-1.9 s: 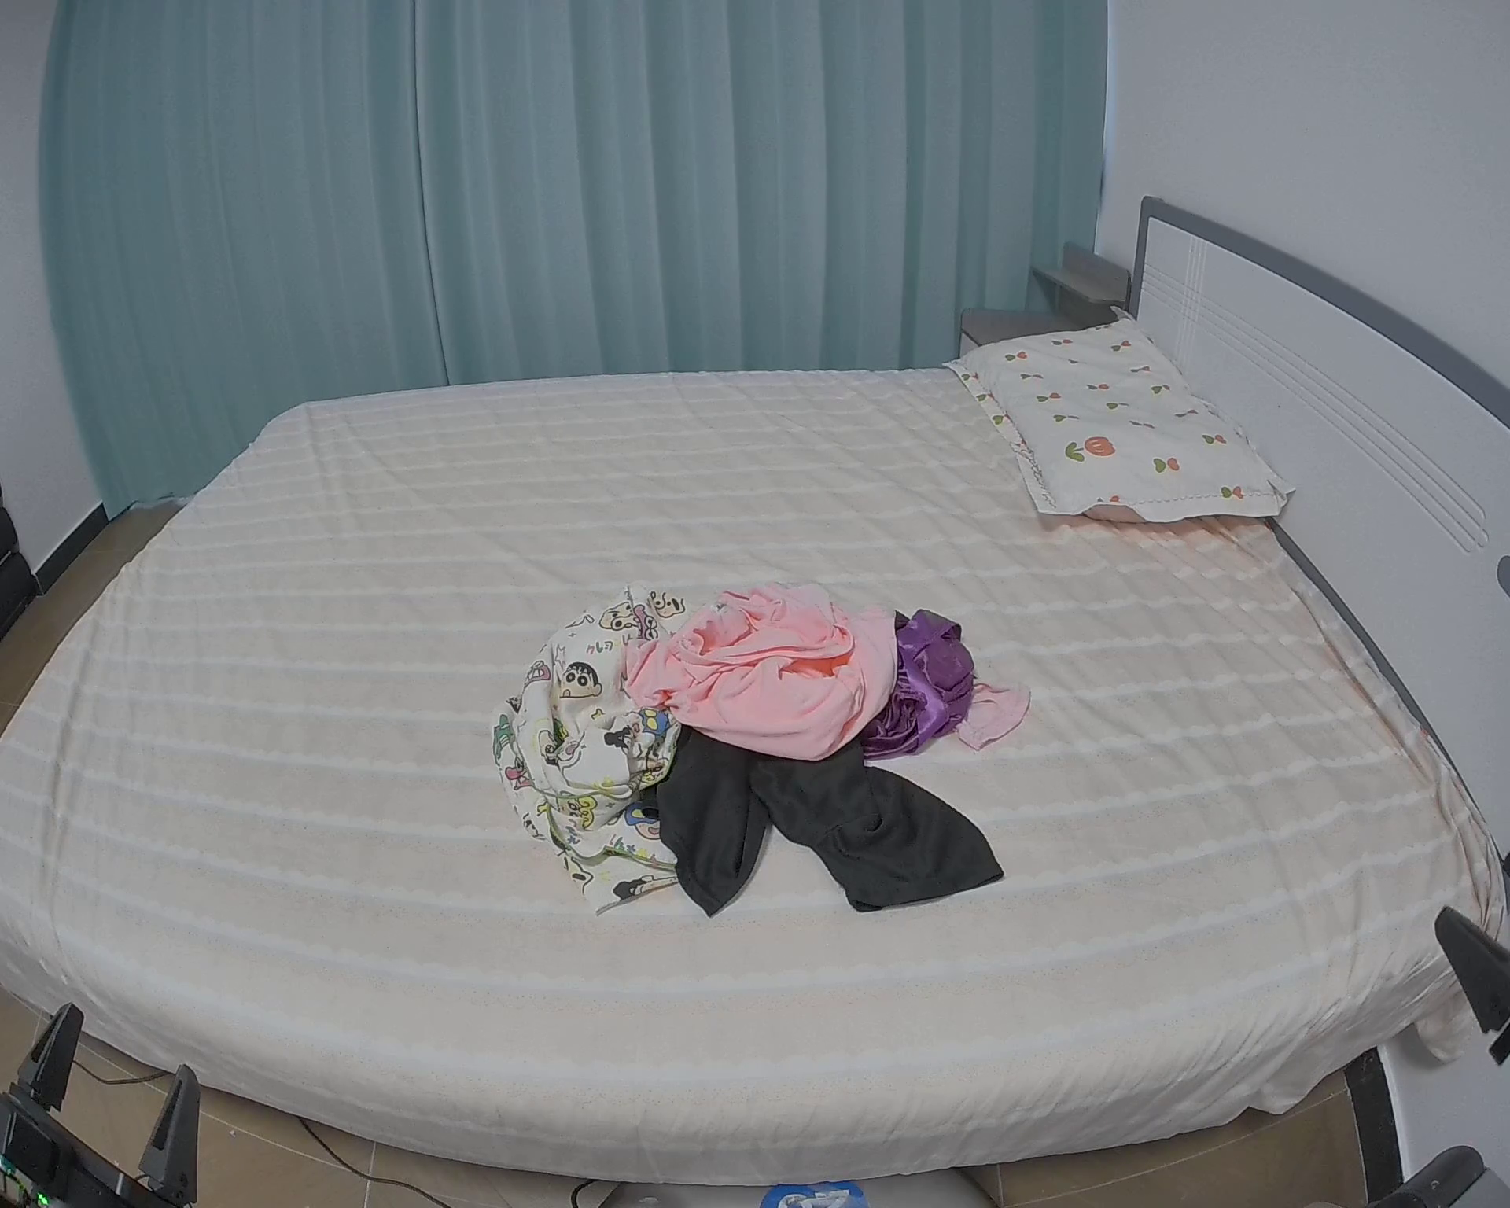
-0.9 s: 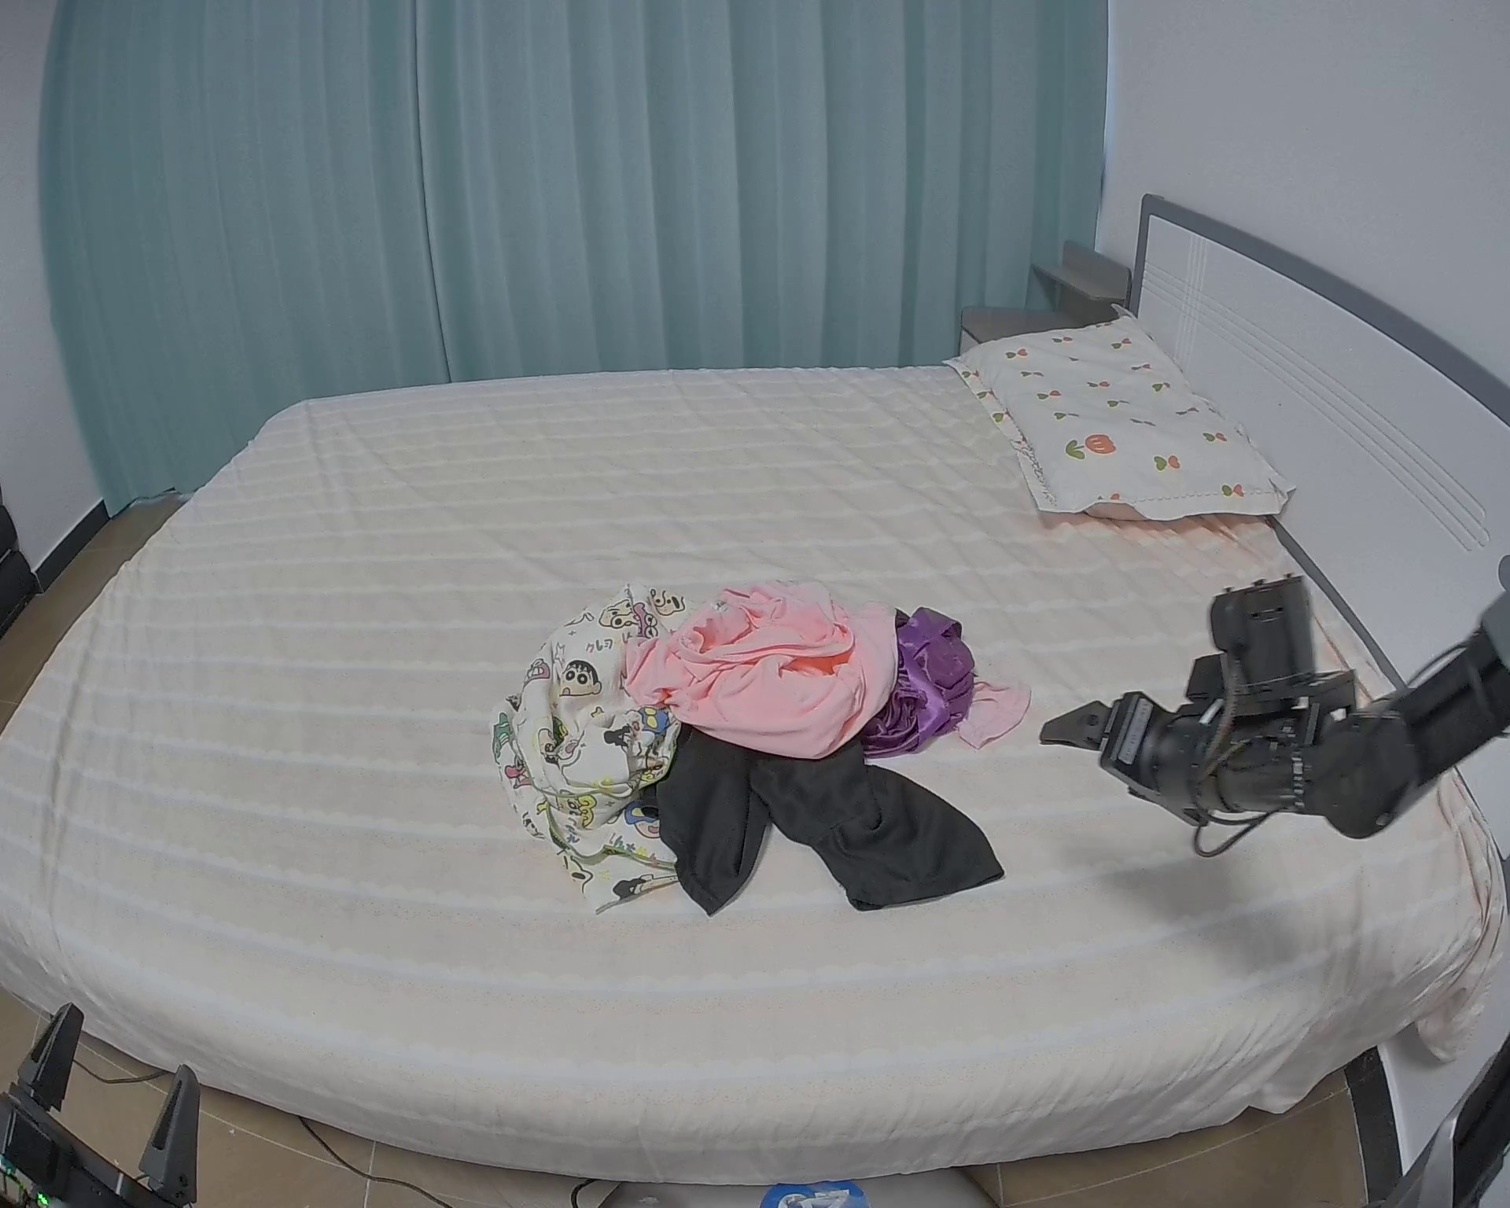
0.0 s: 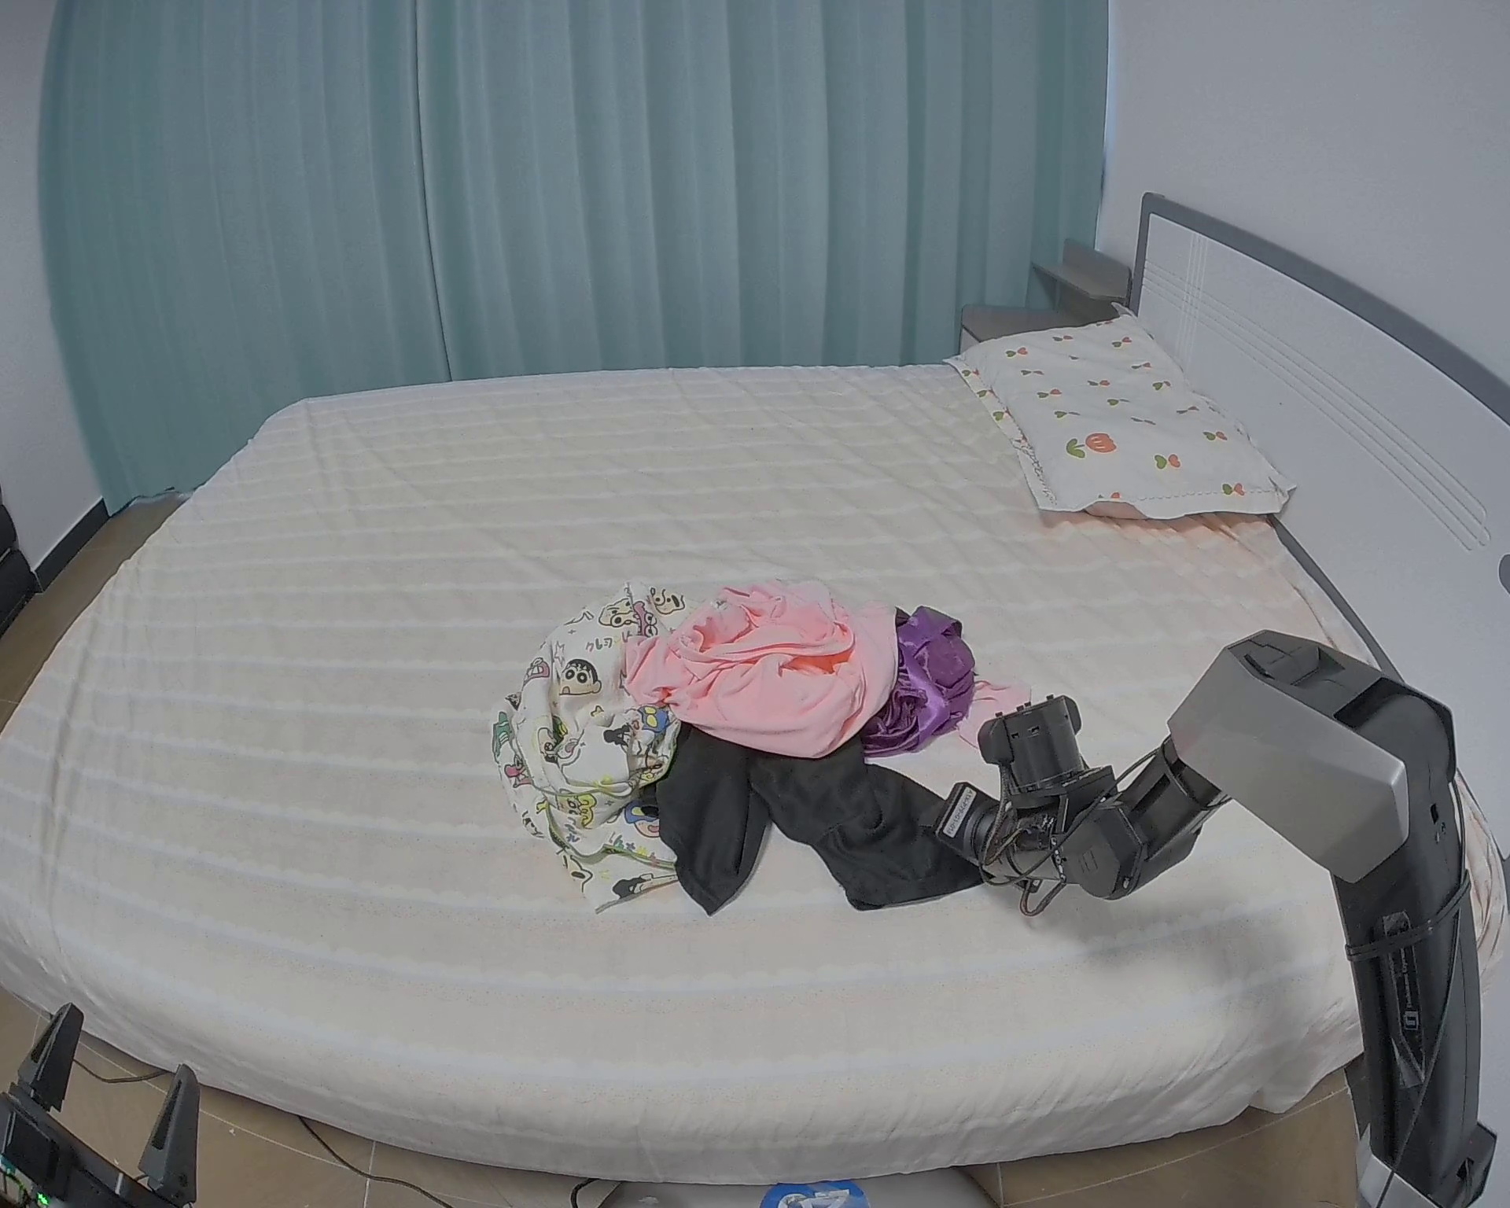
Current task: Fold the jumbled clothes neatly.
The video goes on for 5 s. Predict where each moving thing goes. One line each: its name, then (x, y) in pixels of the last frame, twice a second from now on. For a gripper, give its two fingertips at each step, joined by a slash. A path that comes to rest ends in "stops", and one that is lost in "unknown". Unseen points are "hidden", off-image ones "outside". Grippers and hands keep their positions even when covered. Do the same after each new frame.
black T-shirt: (802, 786) (806, 788) (816, 791) (828, 795) (828, 795) (828, 796) (828, 798) (828, 800) (825, 798) (825, 792) (827, 816)
robot's left gripper: (77, 1009)/(186, 1069) (77, 1009)/(186, 1070) (63, 992)/(169, 1056) (88, 898)/(193, 961) (284, 872)/(399, 896) (511, 874)/(625, 859) (659, 881)/(757, 843) (686, 879)/(780, 837) (717, 867)/(724, 863) (658, 773)/(664, 768) (615, 741)/(621, 734)
robot's right gripper: (937, 821)/(973, 843) (974, 839)/(978, 842) (1033, 821)/(1035, 825) (1043, 839)/(1045, 843) (1040, 839)/(1042, 842) (1035, 843)/(1038, 847) (1031, 849)/(1034, 853) (1028, 854)/(1031, 857) (1019, 841)/(1022, 845) (1059, 726)/(1061, 730) (1055, 742)/(1057, 746)

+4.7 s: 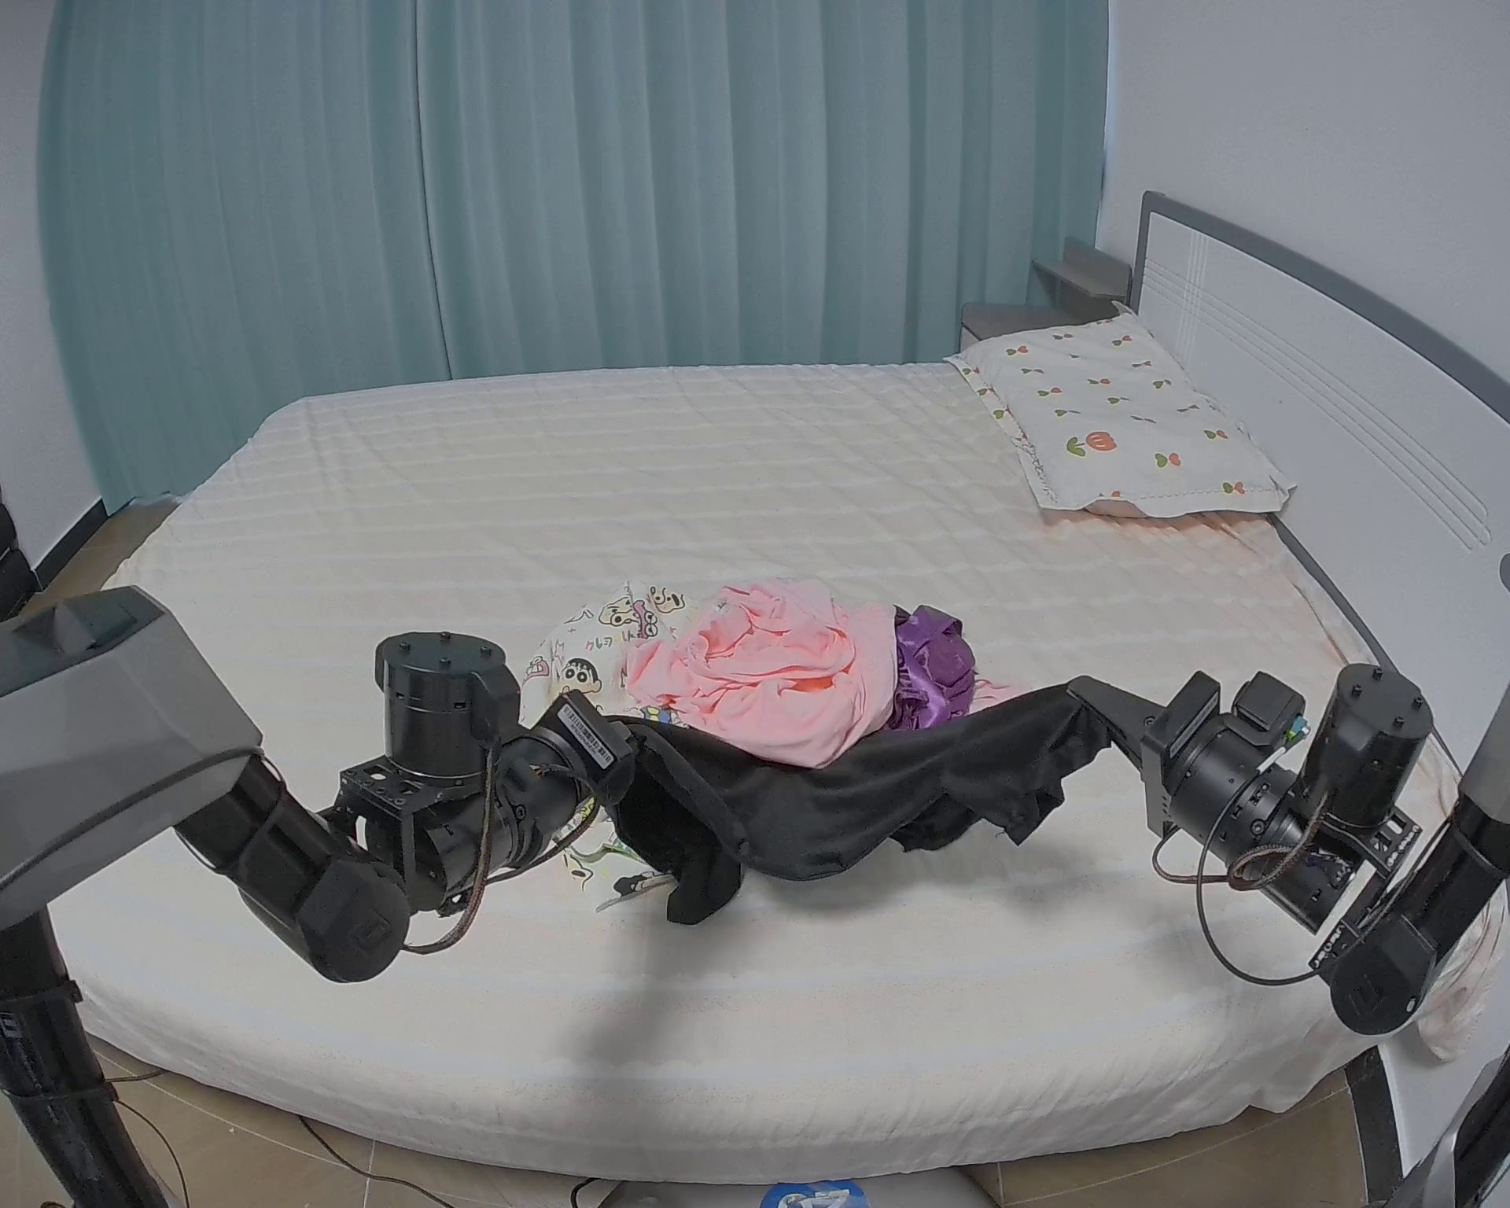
black T-shirt: (826, 788) (828, 835) (826, 843) (826, 847) (826, 832) (831, 832) (838, 837) (845, 842) (855, 862) (858, 878) (852, 882)
robot's left gripper: (617, 735)/(623, 729) (618, 759)/(624, 753) (618, 799)/(623, 793) (629, 820)/(635, 814) (630, 816)/(635, 810) (618, 804)/(623, 798) (601, 796)/(606, 790) stops
robot's right gripper: (1085, 676)/(1086, 681) (1047, 777)/(1048, 781) (1042, 794)/(1044, 798) (1040, 795)/(1042, 800) (1041, 794)/(1043, 798) (1036, 762)/(1038, 767) (991, 756)/(994, 759) (996, 807)/(998, 811) (996, 809)/(998, 813) (996, 811)/(998, 815) (998, 793)/(1000, 797)

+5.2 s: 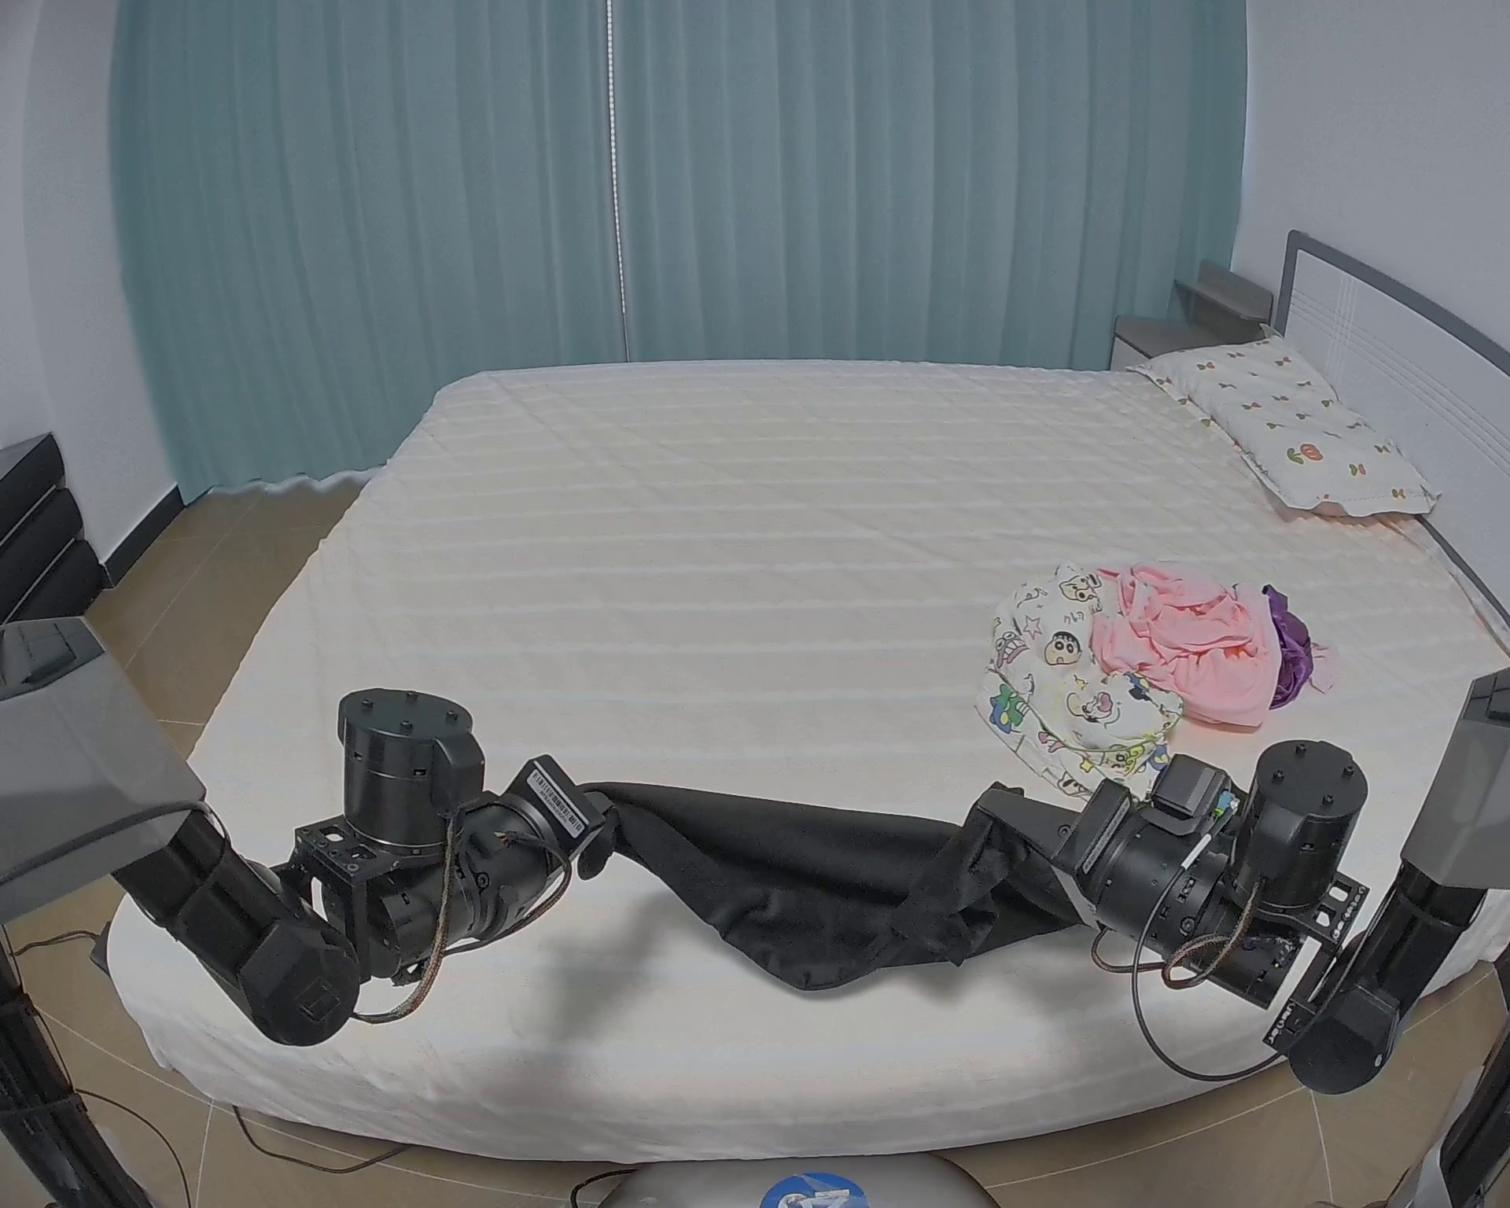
black T-shirt: (847, 880) (845, 878) (849, 869) (859, 825) (893, 722) (877, 745) (861, 767) (853, 803) (850, 848) stops
robot's left gripper: (599, 810)/(605, 804) (585, 810)/(590, 804) (614, 826)/(620, 820) (574, 783)/(580, 775) (546, 542)/(551, 532) (573, 452)/(578, 442) (622, 552)/(626, 544) (589, 634)/(633, 553) (517, 687)/(565, 596) (516, 747)/(567, 651) (516, 795)/(565, 696)
robot's right gripper: (992, 791)/(995, 794) (992, 768)/(995, 771) (1010, 777)/(1013, 780) (1134, 635)/(1134, 639) (1299, 165)/(1299, 173) (1219, 210)/(1221, 216) (1125, 385)/(1127, 389) (1036, 493)/(1080, 548) (1060, 528)/(1114, 590) (1081, 476)/(1116, 557) (1064, 590)/(1119, 653)

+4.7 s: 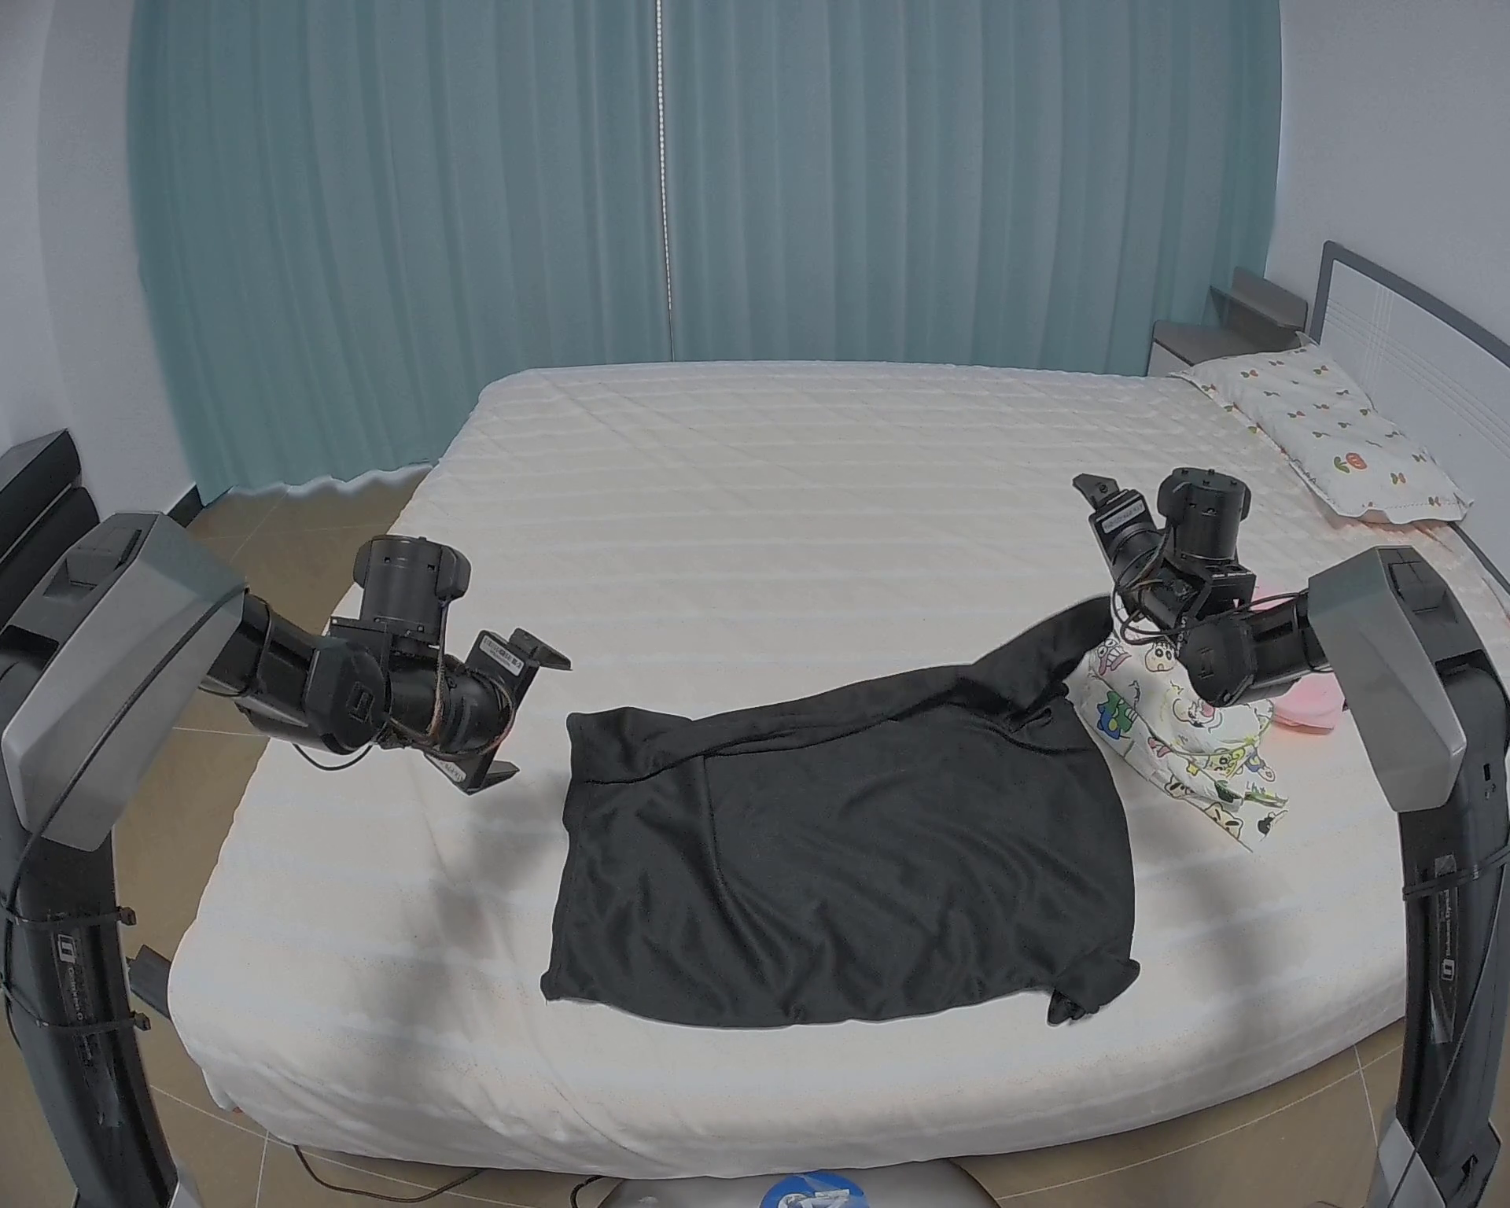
black T-shirt: (849, 849) (849, 849) (849, 849) (849, 849) (849, 849) (848, 852) (843, 850) (837, 842) (834, 832) (830, 819) (827, 813)
robot's left gripper: (517, 771)/(568, 673) (512, 813)/(561, 713) (507, 887)/(566, 795) (524, 956)/(604, 885) (525, 977)/(615, 917) (557, 985)/(563, 982) (498, 986)/(504, 983) (479, 933)/(484, 929) (468, 892)/(473, 887) (465, 865)/(469, 860) (453, 856)/(457, 851)
robot's right gripper: (1083, 489)/(1119, 570) (1064, 626)/(1121, 688) (1079, 740)/(1137, 809) (1088, 782)/(1141, 850) (1082, 790)/(1136, 857) (1081, 792)/(1135, 859) (1077, 867)/(1142, 911) (1079, 838)/(1137, 888) (1101, 826)/(1104, 829) (1081, 738)/(1091, 750) (1074, 714)/(1122, 770)

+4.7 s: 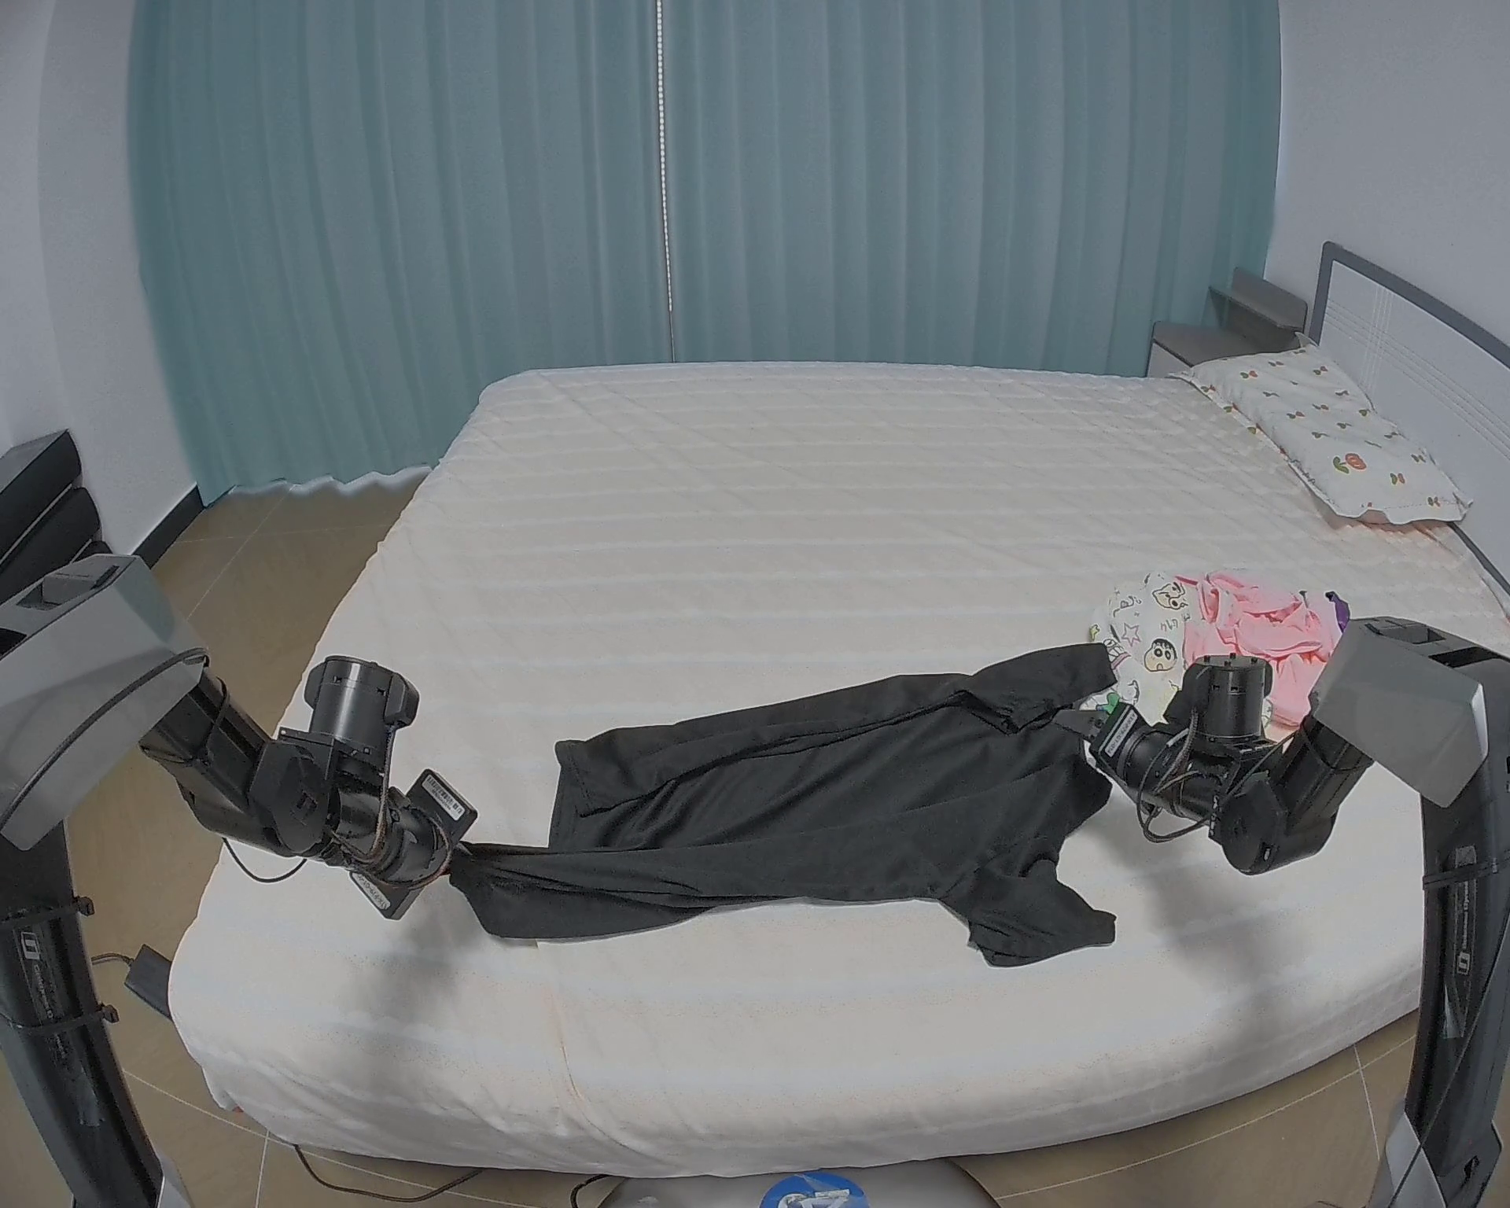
black T-shirt: (828, 814) (826, 813) (824, 812) (823, 812) (828, 818) (848, 849) (851, 868) (847, 873) (851, 871) (856, 866) (845, 880)
robot's left gripper: (460, 860)/(465, 855) (449, 856)/(453, 851) (447, 857)/(451, 852) (447, 858)/(451, 853) (447, 865)/(451, 860) (442, 940)/(448, 936) (455, 993)/(461, 990) (460, 990)/(467, 987) (460, 988)/(466, 985) (453, 1021)/(460, 1019) (406, 1039)/(512, 1005)
robot's right gripper: (1061, 702)/(1106, 752) (1063, 738)/(1110, 793) (1010, 822)/(1069, 857) (1044, 879)/(1093, 894) (1107, 909)/(1110, 910) (1161, 1002)/(1165, 1002) (1157, 982)/(1216, 982) (1097, 890)/(1165, 914) (1107, 885)/(1111, 887) (1154, 867)/(1158, 868) (1118, 833)/(1180, 881)

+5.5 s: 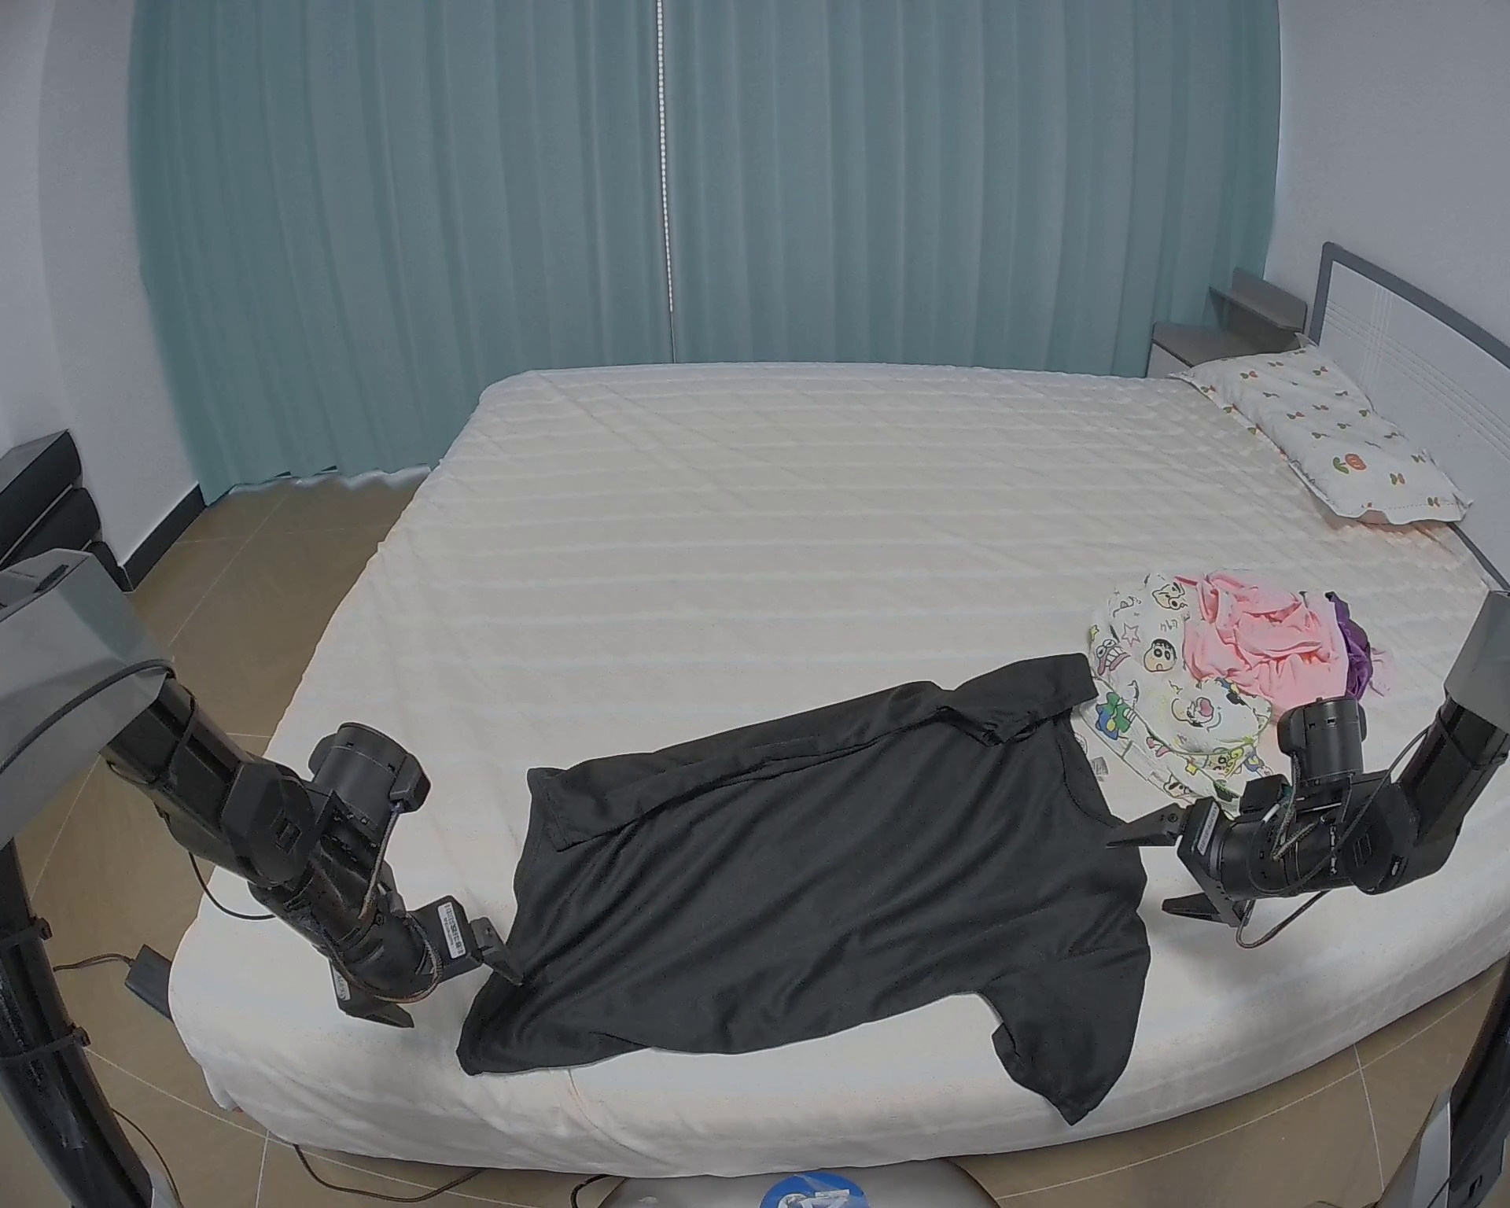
black T-shirt: (845, 880) (842, 856) (838, 836) (840, 860) (845, 890) (845, 892) (843, 890) (833, 881) (814, 869) stops
robot's left gripper: (414, 1018)/(518, 976) (417, 1017)/(521, 976) (427, 989)/(525, 934) (453, 930)/(542, 855) (503, 843)/(580, 765) (532, 846)/(607, 775) (559, 815)/(564, 811) (532, 701)/(535, 697) (504, 684)/(507, 680) (470, 736)/(512, 670) (441, 729)/(487, 643)
robot's right gripper: (1113, 837)/(1166, 899) (1111, 850)/(1163, 910) (1102, 860)/(1156, 919) (1100, 865)/(1155, 923) (1100, 865)/(1155, 923) (1100, 864)/(1155, 923) (1100, 865)/(1155, 923) (1100, 864)/(1155, 922) (1099, 859)/(1153, 917) (1099, 855)/(1151, 914) (1109, 771)/(1159, 839)

